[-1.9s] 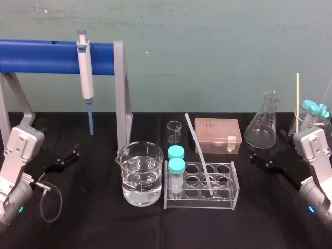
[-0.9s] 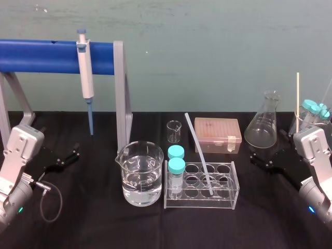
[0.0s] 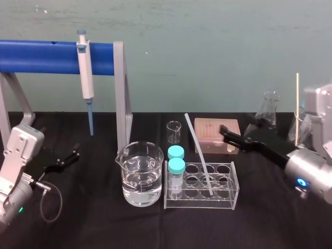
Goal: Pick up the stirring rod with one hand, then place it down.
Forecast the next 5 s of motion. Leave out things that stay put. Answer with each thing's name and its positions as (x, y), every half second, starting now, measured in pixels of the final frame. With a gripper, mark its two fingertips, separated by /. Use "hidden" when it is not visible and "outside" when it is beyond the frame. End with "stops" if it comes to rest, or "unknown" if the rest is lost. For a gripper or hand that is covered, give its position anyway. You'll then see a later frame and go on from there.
white plastic stirring rod: (201, 154) (201, 154) (201, 154) (201, 154) (202, 153) (204, 152) (205, 148) (206, 144) (205, 143) (208, 132) (222, 106)
robot's right gripper: (219, 127)/(244, 118) (186, 133)/(209, 120) (179, 134)/(202, 122) (180, 135)/(203, 123) (184, 132)/(199, 125) (190, 130)/(195, 128) (192, 129)/(194, 128) (194, 120)/(196, 119) (193, 121)/(195, 120) (195, 117)/(197, 115) (212, 76)/(214, 75)

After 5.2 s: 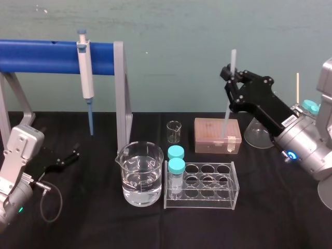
white plastic stirring rod: (230, 94) (235, 95) (239, 97) (240, 98) (239, 99) (240, 101) (240, 102) (239, 103) (239, 104) stops
robot's right gripper: (222, 69)/(224, 68) (231, 69)/(233, 68) (230, 72)/(233, 71) (231, 74)/(233, 72) (231, 74)/(233, 73) (231, 76)/(233, 74) (231, 76)/(234, 75) (230, 77)/(233, 76) (229, 80)/(232, 78) stops

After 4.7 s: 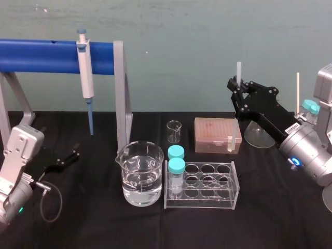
white plastic stirring rod: (238, 106) (237, 105) (234, 107) (212, 127) (212, 131) (211, 135) (211, 142) (211, 146) (212, 150) (213, 153) (211, 153)
robot's right gripper: (228, 81)/(231, 80) (228, 80)/(230, 79) (225, 83)/(227, 82) (201, 105)/(203, 103) (201, 110)/(203, 109) (201, 113)/(203, 111) (201, 123)/(203, 122) (202, 125)/(204, 124) (203, 130)/(205, 129) (204, 133)/(206, 132) (203, 133)/(206, 131)

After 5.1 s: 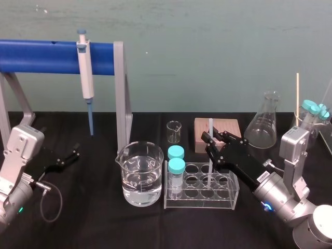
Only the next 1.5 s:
white plastic stirring rod: (211, 153) (208, 153) (205, 153) (203, 153)
robot's right gripper: (202, 133)/(207, 130) (195, 136)/(211, 125) (192, 137)/(216, 121) (247, 117)/(276, 114)

